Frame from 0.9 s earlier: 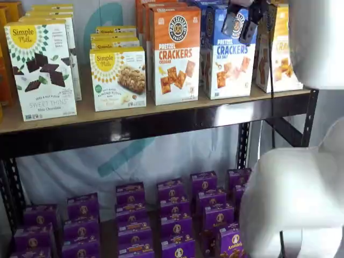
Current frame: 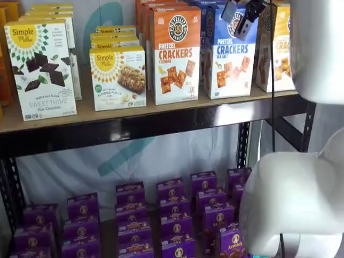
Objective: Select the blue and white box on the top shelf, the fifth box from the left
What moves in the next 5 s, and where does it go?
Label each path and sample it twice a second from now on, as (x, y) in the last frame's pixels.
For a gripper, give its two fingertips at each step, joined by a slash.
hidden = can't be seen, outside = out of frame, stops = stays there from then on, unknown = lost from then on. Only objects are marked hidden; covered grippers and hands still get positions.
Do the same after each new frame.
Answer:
black two-finger gripper: (226, 20)/(240, 39) (232, 18)/(237, 27) (231, 13)/(236, 21) (228, 8)/(236, 16) (223, 6)/(231, 17) (219, 6)/(228, 18) (220, 9)/(230, 21) (223, 12)/(234, 25) (225, 15)/(237, 28) (225, 19)/(237, 31) (225, 22)/(236, 34)

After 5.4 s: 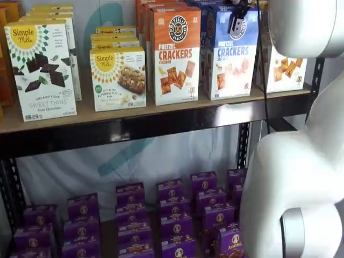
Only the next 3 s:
blue and white pretzel crackers box: (231, 52) (231, 52) (232, 51) (234, 50) (240, 51) (252, 56) (259, 66)
black two-finger gripper: (225, 24)/(235, 35) (226, 24)/(235, 35) (226, 23)/(236, 35) (228, 21)/(238, 32) (234, 20)/(245, 31) (247, 24)/(259, 36) (255, 32)/(266, 44)

